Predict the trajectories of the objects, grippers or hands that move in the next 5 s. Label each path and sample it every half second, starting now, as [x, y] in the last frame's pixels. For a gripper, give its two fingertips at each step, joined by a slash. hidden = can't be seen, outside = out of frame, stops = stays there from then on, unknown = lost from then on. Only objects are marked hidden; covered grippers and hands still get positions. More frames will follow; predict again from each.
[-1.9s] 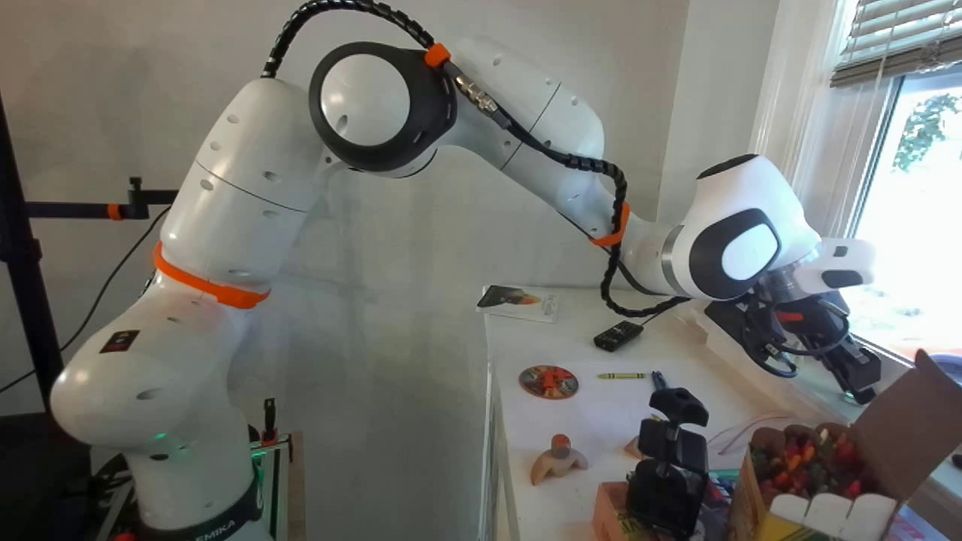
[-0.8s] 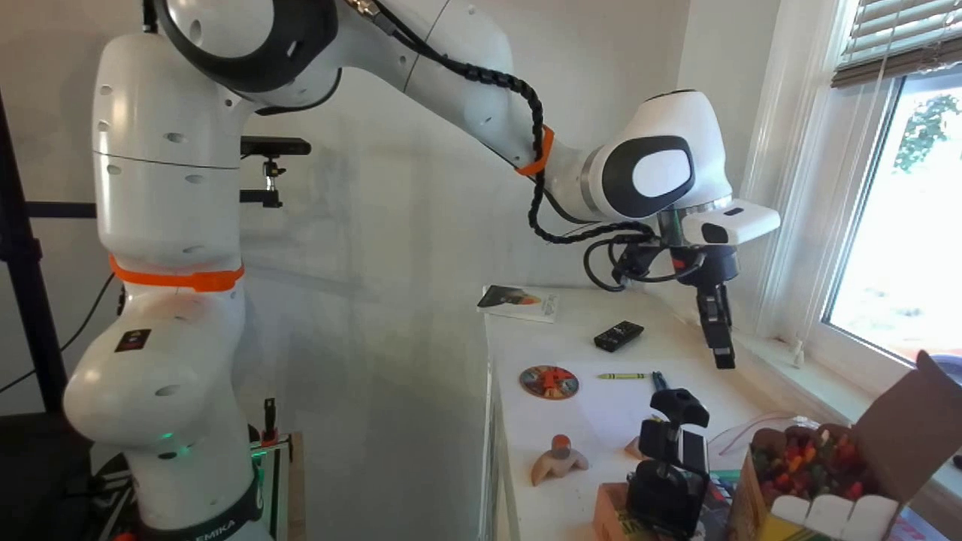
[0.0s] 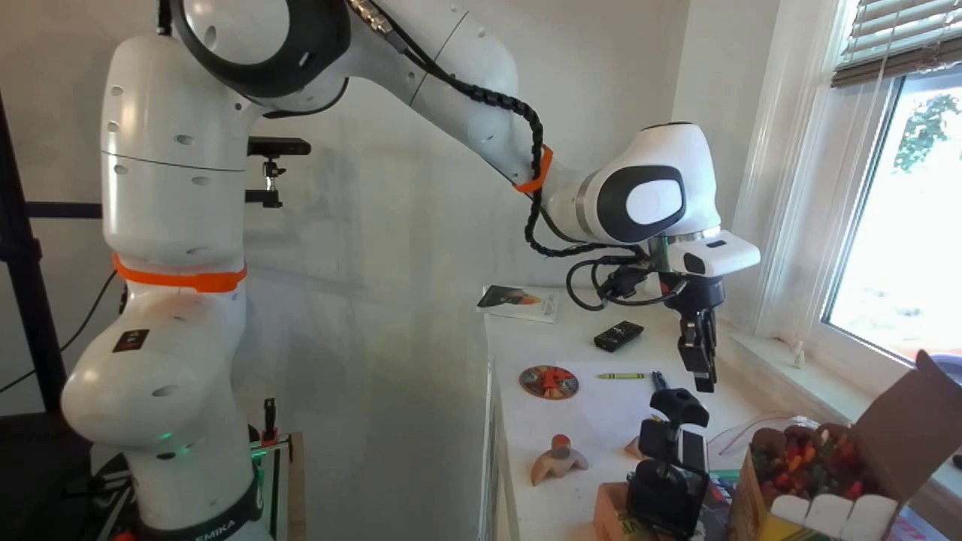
gripper: [706, 391]/[708, 384] [721, 410]/[723, 401] [733, 431]/[735, 422] [749, 439]/[751, 429] [779, 441]/[780, 431] [792, 449]/[793, 438] [787, 456]/[788, 446] [798, 474]/[799, 463] [805, 479]/[806, 468] [793, 460]/[792, 427] [781, 435]/[769, 400]

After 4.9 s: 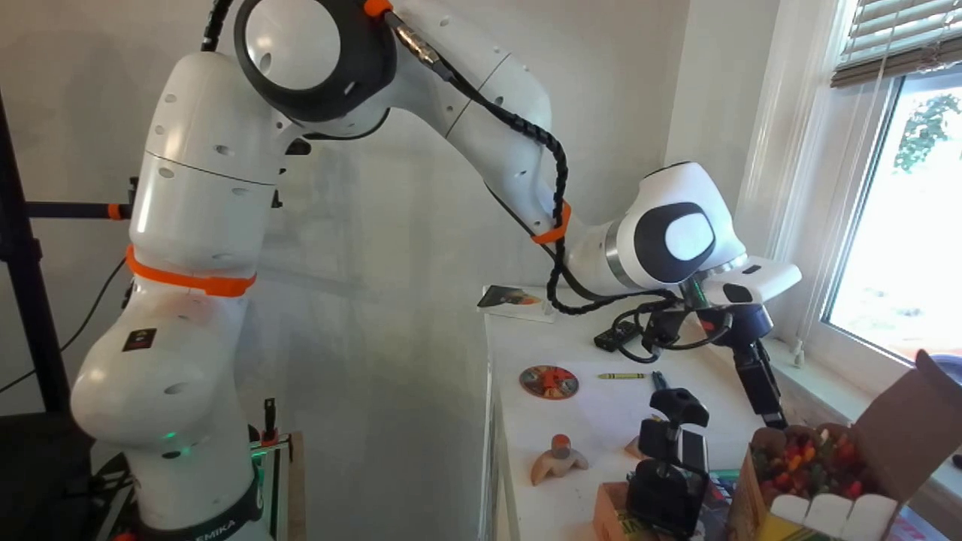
clear plastic zip bag: [785, 443] [785, 443] [785, 443] [785, 443] [785, 443] [785, 442] [787, 440] [788, 439] [777, 400] [757, 371] [734, 352]
gripper: [784, 435]/[773, 399] [780, 432]/[755, 410] [784, 413]/[746, 405] [792, 433]/[746, 427] [791, 455]/[742, 447] [805, 462]/[753, 456] [805, 482]/[781, 478] [799, 464]/[797, 464] [769, 400]/[768, 399] [733, 343]/[732, 343] [724, 333]/[724, 332]

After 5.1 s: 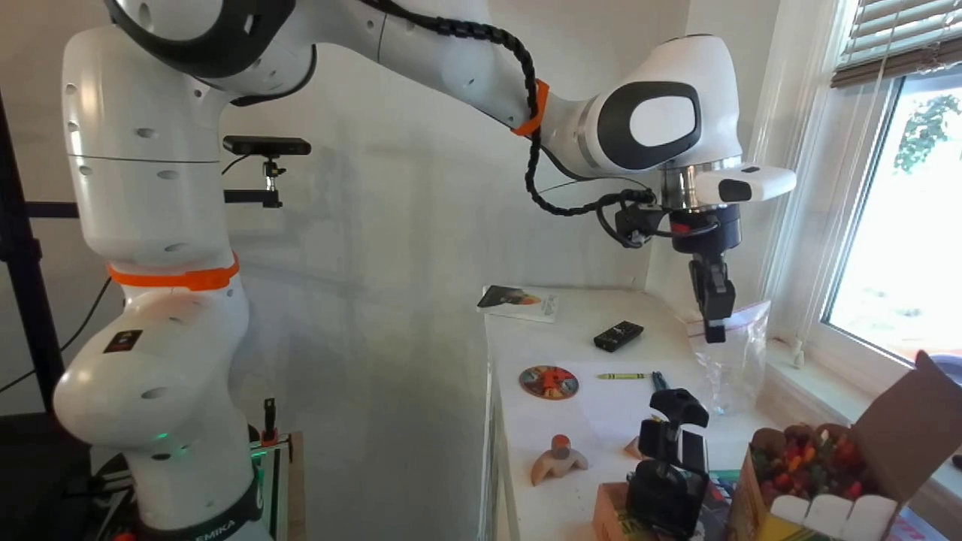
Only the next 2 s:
clear plastic zip bag: [729, 359] [730, 379] [721, 377] [716, 376] [700, 373]
gripper: [717, 342]/[717, 342] [707, 370]/[706, 368] [716, 342]/[705, 324] [703, 297]/[686, 274] [675, 286]/[663, 266]

